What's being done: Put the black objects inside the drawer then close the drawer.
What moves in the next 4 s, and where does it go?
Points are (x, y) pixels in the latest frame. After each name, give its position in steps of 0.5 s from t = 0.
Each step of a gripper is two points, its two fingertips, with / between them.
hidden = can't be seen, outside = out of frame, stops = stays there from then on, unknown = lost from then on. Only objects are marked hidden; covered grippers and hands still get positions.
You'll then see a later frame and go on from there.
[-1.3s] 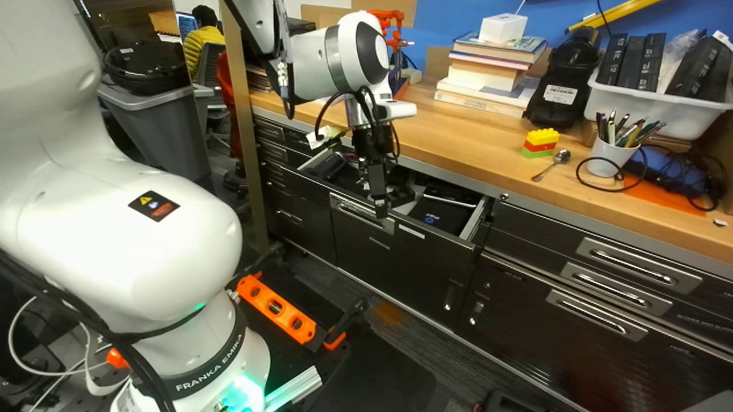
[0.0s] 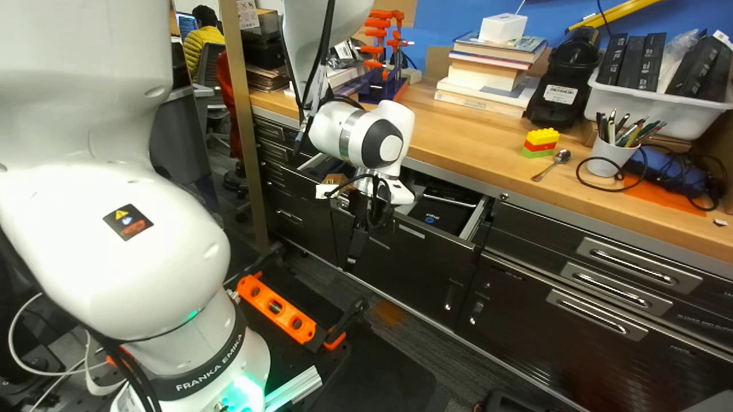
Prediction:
black metal drawer with silver handle: (391, 206) (396, 201) (402, 196) (408, 191) stops
gripper: (349, 272)/(351, 255) (355, 264)/(361, 243) (364, 249)/(372, 227) (383, 231)/(388, 209) (387, 224)/(390, 201) (398, 242)/(399, 220) (398, 250)/(391, 228) (392, 208)/(370, 189) (378, 149)/(344, 136)

